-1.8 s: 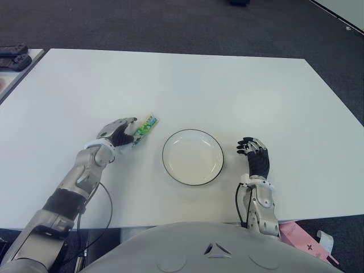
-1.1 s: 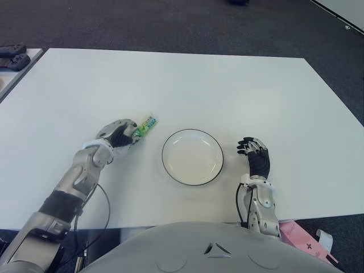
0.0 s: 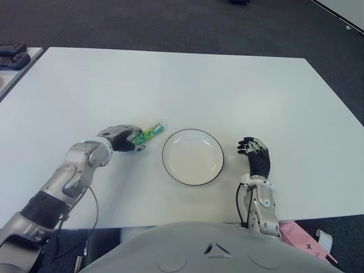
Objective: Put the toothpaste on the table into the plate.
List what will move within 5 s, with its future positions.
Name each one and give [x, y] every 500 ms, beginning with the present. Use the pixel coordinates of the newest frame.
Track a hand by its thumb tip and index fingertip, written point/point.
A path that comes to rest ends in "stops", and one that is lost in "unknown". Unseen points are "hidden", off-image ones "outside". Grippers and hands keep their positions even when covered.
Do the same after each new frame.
green toothpaste tube: [141, 138] [143, 141] [143, 142] [139, 139] [137, 135] [136, 134] [134, 134] [131, 134] stops
left robot hand: [145, 147]/[141, 131] [144, 149]/[141, 135] [140, 145]/[141, 135] [138, 140]/[142, 130] [138, 137]/[142, 126] [138, 136]/[141, 126] [132, 134]/[135, 124] [125, 131]/[127, 121] [130, 130]/[123, 112] [131, 128]/[124, 109] [133, 131]/[128, 113]

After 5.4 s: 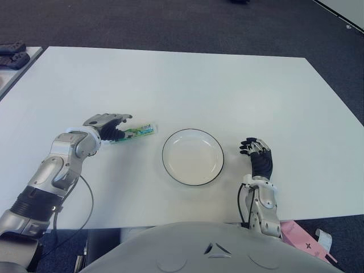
green toothpaste tube: [130, 134] [130, 134] [131, 133] [131, 128] [130, 126] [130, 126] [130, 127] [126, 127] [124, 127] [121, 127] [120, 126]
left robot hand: [136, 134]/[132, 117] [137, 139]/[137, 122] [143, 134]/[141, 118] [147, 132]/[145, 117] [148, 131]/[147, 115] [149, 130]/[148, 115] [149, 130]/[148, 115] [144, 131]/[146, 117] [143, 129]/[145, 117] [141, 127]/[145, 117] [140, 124]/[145, 116]

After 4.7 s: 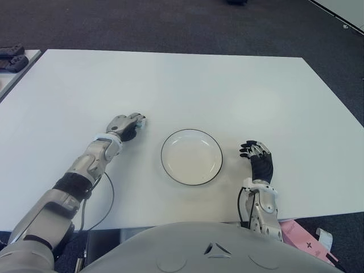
green toothpaste tube: [121, 127] [118, 123] [114, 114] [118, 106] [135, 100] [159, 106] [173, 120] [184, 136] [189, 145] [192, 152] [196, 159]
left robot hand: [140, 126]/[145, 117] [138, 120]/[144, 111] [133, 110]/[141, 98] [137, 103]/[145, 88] [154, 101]/[165, 83] [176, 109]/[191, 93] [190, 125]/[204, 113] [200, 142]/[214, 135] [204, 151]/[216, 138] [205, 159]/[215, 138] [207, 166]/[215, 138]
right robot hand: [252, 146]/[239, 155] [252, 145]/[239, 154] [252, 143]/[239, 152] [251, 141]/[239, 151] [249, 140]/[236, 149] stops

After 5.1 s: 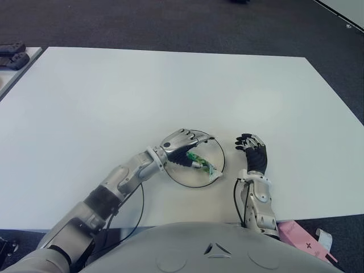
left robot hand: [207, 167]/[214, 138] [206, 171]/[216, 136] [205, 167]/[214, 131] [197, 148]/[198, 114] [165, 114]/[159, 94] [142, 111]/[146, 105] [137, 119]/[144, 117] [143, 127]/[151, 126] [145, 128]/[152, 128] [146, 129]/[153, 129] [147, 129]/[154, 130]

